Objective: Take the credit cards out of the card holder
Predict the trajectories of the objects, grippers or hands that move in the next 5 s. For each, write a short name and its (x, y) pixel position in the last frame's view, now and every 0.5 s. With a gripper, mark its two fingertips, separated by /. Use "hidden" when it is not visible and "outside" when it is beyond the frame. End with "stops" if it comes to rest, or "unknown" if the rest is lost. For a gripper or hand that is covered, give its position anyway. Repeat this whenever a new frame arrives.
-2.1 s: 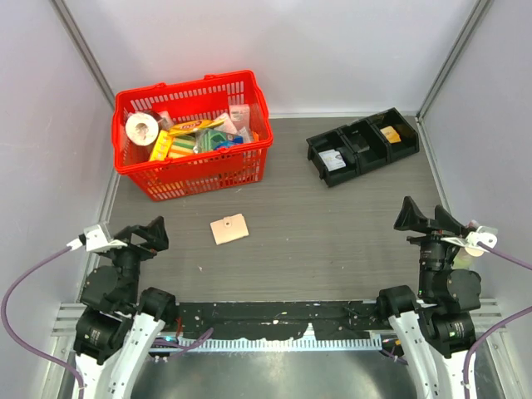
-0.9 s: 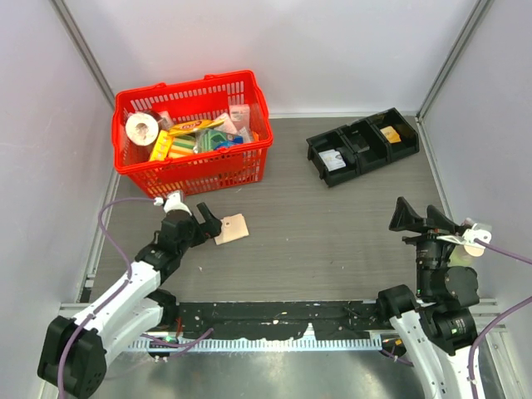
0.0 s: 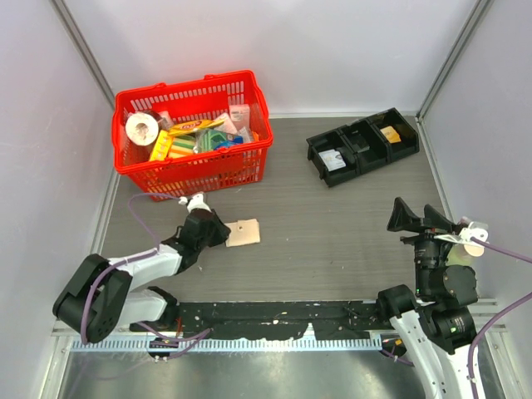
beige card holder: (242, 233) (264, 244) (266, 244) (266, 244) (266, 246) (264, 250) (264, 250) (264, 250) (264, 249) (263, 246) (263, 243)
robot's left gripper: (226, 230)/(229, 230) (248, 229)/(262, 232) (228, 226)/(251, 223) (217, 250)/(234, 240) (231, 255)/(244, 244) (234, 251)/(248, 241) (235, 252)/(248, 242) (244, 255)/(257, 247) (247, 255)/(256, 246) (245, 253)/(255, 243) (255, 245)/(256, 244)
robot's right gripper: (398, 197)/(425, 203) (367, 192)/(395, 194) (316, 221)/(339, 218) (279, 233)/(295, 224) (268, 247)/(281, 236) (267, 248)/(280, 239) (265, 247)/(276, 239) (263, 250)/(273, 242) (264, 248)/(272, 243) (266, 245)/(272, 243) (268, 243)/(273, 243)

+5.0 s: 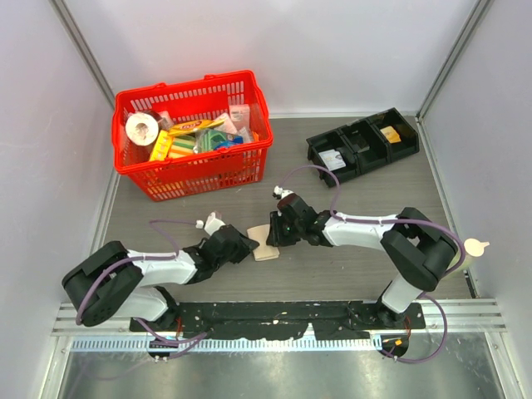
beige card holder: (263, 243) (260, 244) (259, 244) (254, 243) (248, 232) (248, 229) (253, 228) (258, 226) (269, 230) (285, 238) (289, 237)
robot's left gripper: (255, 245)/(256, 244) (253, 243)/(253, 243) (251, 244)/(252, 244) (248, 243)/(248, 243) (241, 230)/(242, 230) (243, 229)/(243, 228) (248, 225)/(248, 225) (252, 224)/(252, 224) (240, 227)/(258, 225) (235, 233)/(261, 232) (252, 239)/(276, 238)
robot's right gripper: (268, 243)/(273, 242) (265, 240)/(274, 238) (259, 244)/(268, 242) (260, 243)/(262, 242) (282, 243)/(285, 242) (267, 229)/(287, 222) (265, 227)/(281, 220) (271, 224)/(280, 221) (278, 223)/(279, 223) (286, 229)/(286, 229) (315, 231)/(316, 231)

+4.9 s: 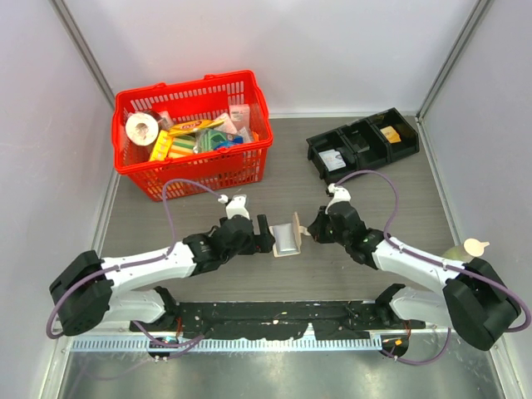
robot's left gripper: (249, 239)/(274, 238) (262, 241)/(277, 239) (272, 239)/(286, 237) (279, 241)/(292, 237) (274, 243)/(289, 239) (278, 241)/(291, 238) (279, 242)/(292, 240) (287, 242)/(300, 239) (307, 242)/(320, 241) (314, 237)/(328, 238) (299, 236)/(312, 239)
robot's right gripper: (310, 229)/(311, 229) (326, 239)/(327, 239) (328, 239)/(329, 239) (328, 239)/(328, 239) (328, 239)/(328, 239) (327, 239)/(328, 239) (327, 239)/(328, 239) (327, 237)/(327, 237) (329, 220)/(340, 221) (324, 218)/(334, 219) (303, 214)/(310, 214)

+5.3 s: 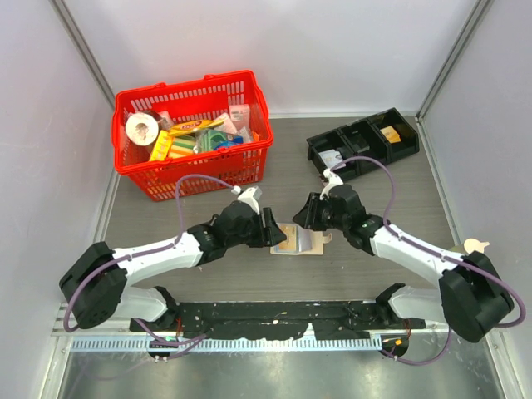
beige card holder: (296, 239) (296, 239) (296, 239) (287, 242) (278, 246) (279, 246) (280, 245) (282, 244) stops
gold credit card: (287, 238) (287, 238) (287, 238) (278, 241) (269, 245) (269, 245) (270, 245) (272, 244) stops
robot's left gripper: (273, 237)/(286, 237) (272, 240)/(284, 238) (268, 245)/(277, 243) (261, 250)/(270, 247) (252, 244)/(260, 241) (253, 247)/(258, 245) (258, 247)/(260, 246) (261, 245)/(261, 245) stops
robot's right gripper: (294, 219)/(300, 219) (307, 236)/(312, 237) (302, 233)/(307, 234) (295, 235)/(299, 235) (276, 239)/(279, 239) (274, 238)/(278, 239) (274, 239)/(277, 240) (275, 238)/(279, 239) (277, 238)/(280, 238) (281, 239)/(281, 239) (282, 243)/(284, 243)

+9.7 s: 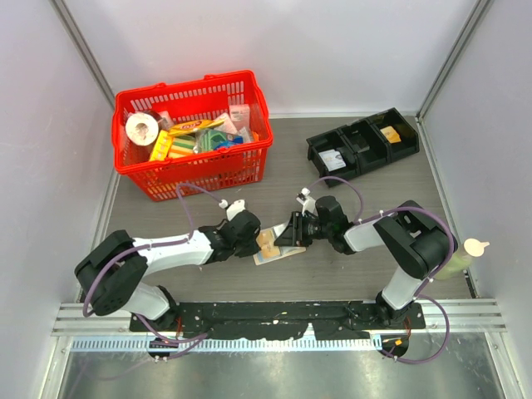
gold credit card: (268, 244) (269, 243) (269, 242) (269, 241) (272, 242) (278, 241) (280, 241) (280, 241) (280, 241) (282, 240) (295, 233)
robot's left gripper: (258, 247)/(258, 247) (259, 247)/(259, 247) (259, 247)/(259, 247) (258, 246)/(258, 246) (259, 246)/(259, 246) (259, 246)/(259, 246) (264, 238)/(267, 238) (271, 244)/(271, 244) (272, 245)/(272, 245) (272, 245)/(272, 245) (259, 242)/(267, 242)
robot's right gripper: (275, 244)/(279, 244) (274, 243)/(278, 243) (273, 241)/(276, 241) (275, 241)/(275, 241) (280, 242)/(280, 242) (287, 241)/(287, 241) (289, 242)/(289, 242) (289, 242)/(289, 242) (284, 240)/(288, 241) (288, 239)/(288, 239) (302, 228)/(302, 228)

